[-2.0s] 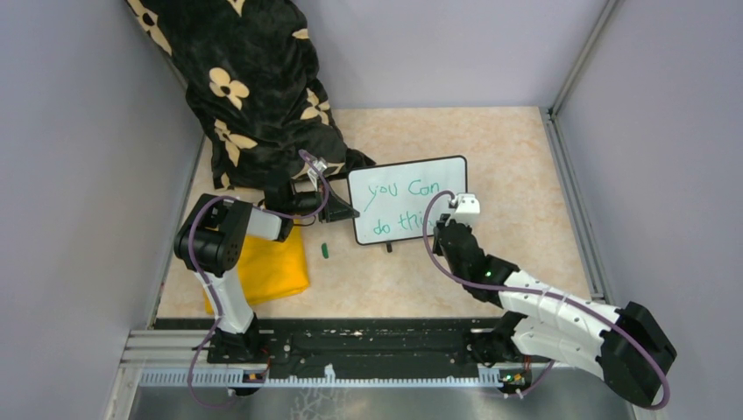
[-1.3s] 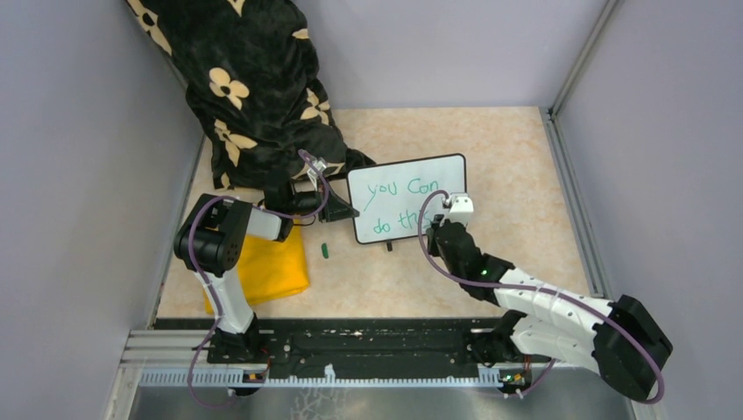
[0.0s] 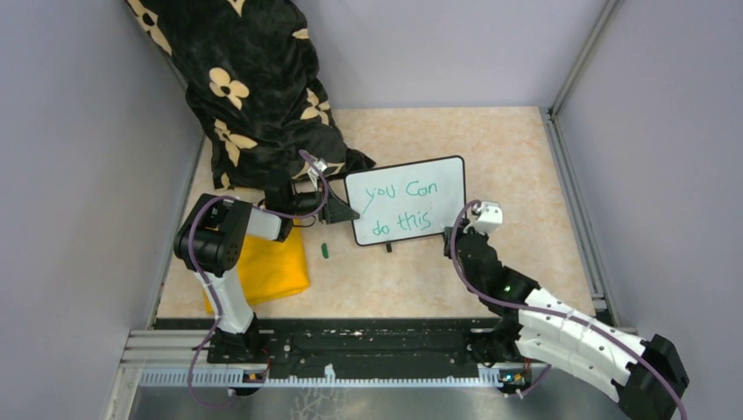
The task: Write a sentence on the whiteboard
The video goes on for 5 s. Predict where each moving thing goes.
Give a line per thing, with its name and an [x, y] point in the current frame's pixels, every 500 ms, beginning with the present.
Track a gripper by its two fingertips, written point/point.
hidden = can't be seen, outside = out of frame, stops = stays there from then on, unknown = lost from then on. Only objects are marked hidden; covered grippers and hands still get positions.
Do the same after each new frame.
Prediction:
white marker pen: [456, 236] [456, 233] [455, 232] [452, 232] [452, 232] [454, 234] [456, 234] [458, 233] [455, 232] [447, 221] [445, 213]
robot's left gripper: [358, 212]/[359, 215] [358, 213]/[359, 215] [358, 213]/[359, 215] [358, 213]/[359, 215] [358, 213]/[359, 215] [358, 212]/[359, 215] [356, 213]/[359, 221] [345, 205]/[355, 214] [285, 205]/[309, 195] [290, 219]/[314, 210] [315, 239]/[338, 233]
robot's right gripper: [449, 227]/[452, 228] [449, 225]/[452, 225] [447, 225]/[450, 226] [446, 226]/[449, 226] [445, 226]/[448, 226] [448, 227]/[451, 228] [452, 229]/[455, 230] [455, 228]/[458, 228] [454, 226]/[457, 226] [437, 208]/[440, 208] [437, 204]/[440, 204]

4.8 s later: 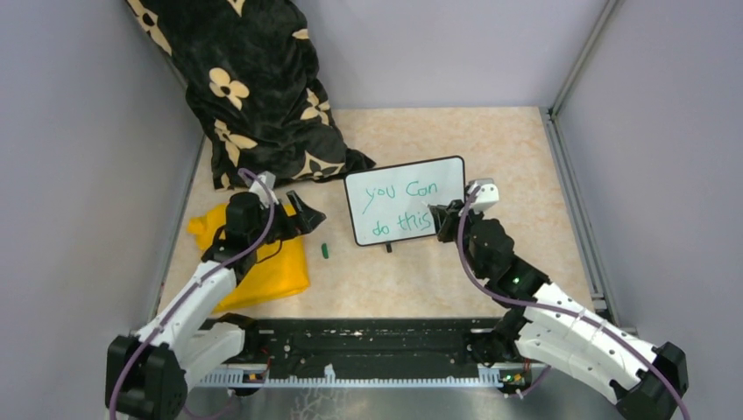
white marker pen: [442, 215] [450, 211] [451, 211] [452, 212] [453, 213] [453, 213] [453, 213] [453, 213] [454, 216] [455, 181] [457, 143]
green marker cap: [325, 249] [325, 249] [325, 249] [325, 249] [325, 249] [325, 249] [324, 249] [323, 249] [318, 241] [330, 202] [342, 161]
robot's left gripper: [301, 221]/[323, 215] [320, 238]/[343, 234] [314, 249]/[332, 246] [316, 250]/[333, 248] [317, 251]/[328, 249] [318, 250]/[326, 249] [320, 249]/[325, 248] [321, 249]/[324, 248] [316, 240]/[319, 240] [312, 187]/[314, 186] [335, 146]/[337, 147]
robot's right gripper: [434, 206]/[437, 205] [440, 204]/[443, 204] [440, 205]/[443, 204] [442, 204]/[445, 204] [442, 206]/[445, 205] [442, 206]/[445, 206] [442, 206]/[445, 206] [443, 206]/[446, 205] [444, 209]/[447, 209] [448, 195]/[451, 195] [446, 140]/[450, 139]

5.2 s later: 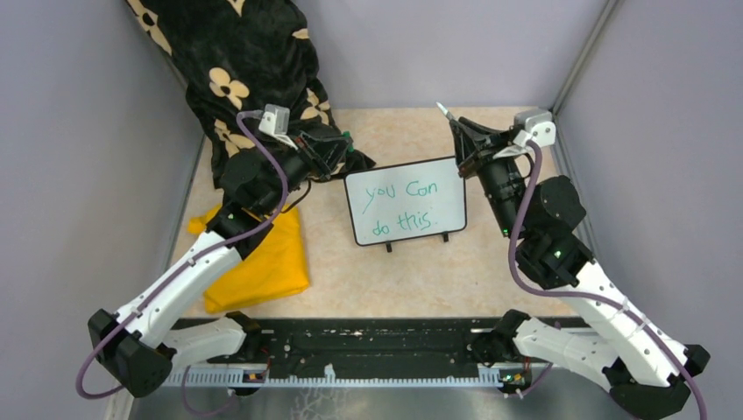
white marker pen: [457, 125] [443, 139] [397, 164] [372, 177] [363, 181] [354, 185] [354, 183] [358, 181] stops
green marker cap: [348, 142] [344, 123] [333, 123] [323, 134] [327, 138] [329, 140] [332, 141] [330, 140] [334, 142] [337, 144] [341, 145]
robot's left gripper: [347, 136]/[348, 137] [344, 113]/[345, 113] [324, 119]/[324, 119] [322, 134]/[321, 134] [326, 134]/[325, 133] [328, 136]/[327, 136] [331, 137]/[329, 137] [328, 135]/[327, 135] [333, 138]/[332, 138] [335, 139]/[334, 139] [340, 142]/[339, 142]
robot's right gripper: [455, 119]/[459, 118] [455, 135]/[459, 134] [389, 171]/[393, 168] [375, 177]/[379, 174] [361, 186]/[365, 183] stops

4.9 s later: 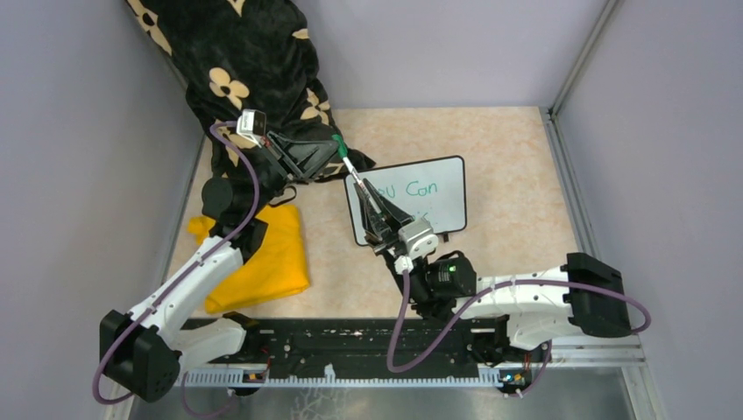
white marker pen: [360, 182] [361, 182] [364, 183] [366, 185] [367, 186] [368, 187] [370, 185] [373, 181] [377, 181] [380, 184] [382, 186]
green marker cap: [340, 145] [343, 145] [347, 147] [351, 149] [354, 151] [354, 152] [357, 150] [360, 148] [362, 148] [363, 153] [364, 155]
robot's left gripper: [339, 142]/[338, 141] [342, 143]/[341, 143] [349, 146]/[348, 145] [352, 148]/[352, 148] [356, 151]/[355, 150] [357, 153]/[356, 152] [363, 156]/[362, 156] [370, 180]/[365, 180] [344, 165]/[341, 172] [371, 151]/[377, 156] [370, 155]/[370, 156]
robot's right gripper: [359, 181]/[363, 179] [358, 178]/[362, 176] [360, 177]/[365, 175] [362, 177]/[366, 175] [363, 177]/[367, 175] [364, 178]/[368, 176] [366, 177]/[371, 175] [367, 175]/[372, 173] [383, 172]/[388, 171] [381, 179]/[385, 177] [381, 181]/[385, 179]

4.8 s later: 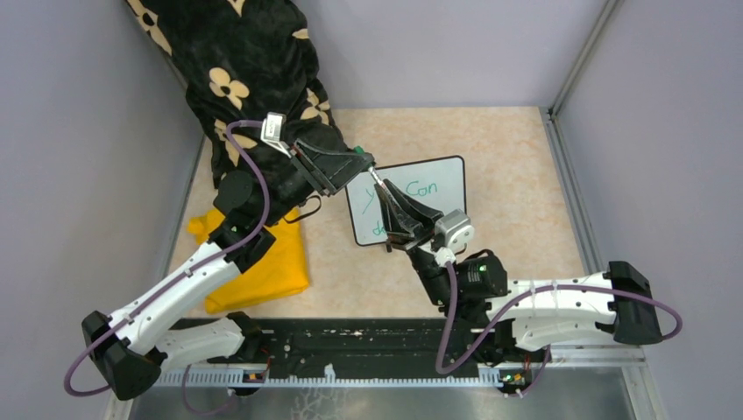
robot's left gripper: [370, 154]/[372, 155] [367, 156]/[366, 158] [360, 156]/[358, 156] [365, 157]/[363, 157] [366, 154]/[365, 154] [370, 154]/[370, 154] [374, 156]/[374, 156] [378, 156]/[378, 156] [375, 158]/[374, 158] [387, 181]/[386, 181] [371, 178]/[371, 179]

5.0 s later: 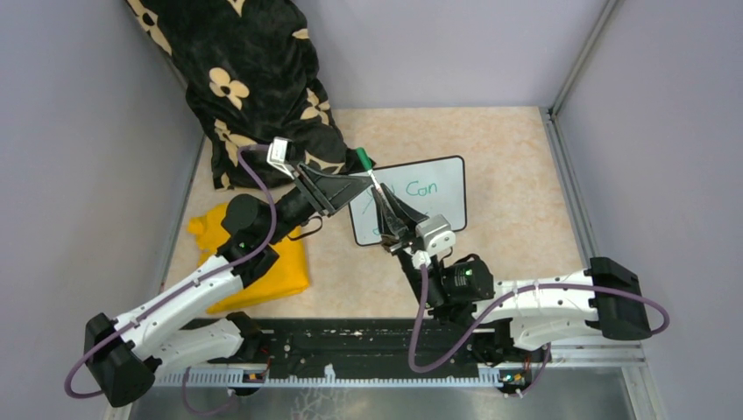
white marker pen: [378, 188] [378, 187] [375, 189] [374, 189] [365, 209] [355, 242] stops
green marker cap: [363, 159] [365, 157] [359, 159] [358, 159] [352, 180] [350, 217] stops
robot's left gripper: [370, 177]/[370, 178] [371, 170]/[370, 171] [371, 166]/[371, 168] [370, 167]/[370, 167] [359, 171]/[360, 172] [356, 220]/[357, 222] [358, 232]/[359, 234] [358, 230]/[358, 232] [358, 229]/[358, 231] [357, 222]/[360, 234] [364, 230]/[365, 238]
robot's right gripper: [376, 185]/[380, 183] [377, 184]/[381, 182] [373, 186]/[377, 184] [370, 188]/[375, 186] [373, 212]/[394, 194] [369, 238]/[383, 223] [355, 246]/[365, 234] [351, 249]/[357, 241] stops

